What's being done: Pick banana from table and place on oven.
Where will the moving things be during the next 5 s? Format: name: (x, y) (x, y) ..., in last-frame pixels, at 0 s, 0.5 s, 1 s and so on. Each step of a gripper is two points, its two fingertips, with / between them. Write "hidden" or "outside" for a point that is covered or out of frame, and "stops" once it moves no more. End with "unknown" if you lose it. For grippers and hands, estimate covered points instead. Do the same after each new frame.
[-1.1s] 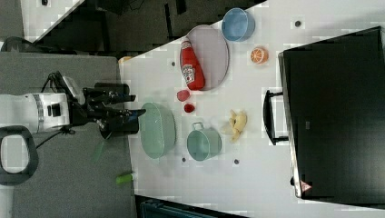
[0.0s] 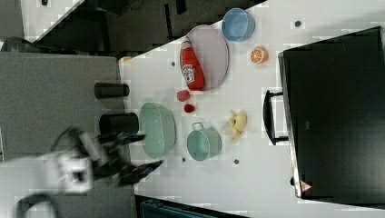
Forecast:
yellow plush peeled banana: (236, 125) (237, 126) (238, 127) (239, 128) (223, 123) (207, 118) (173, 123) (180, 125) (247, 120) (303, 113) (311, 106)
black two-finger robot gripper: (146, 137)/(164, 161) (175, 134)/(191, 154) (205, 131)/(218, 147) (235, 128)/(245, 140) (220, 123)/(229, 134) (202, 118)/(210, 128) (166, 122)/(174, 135) (172, 124)/(180, 140) (239, 120)/(247, 134) (295, 115)/(302, 128) (289, 110)/(301, 125)

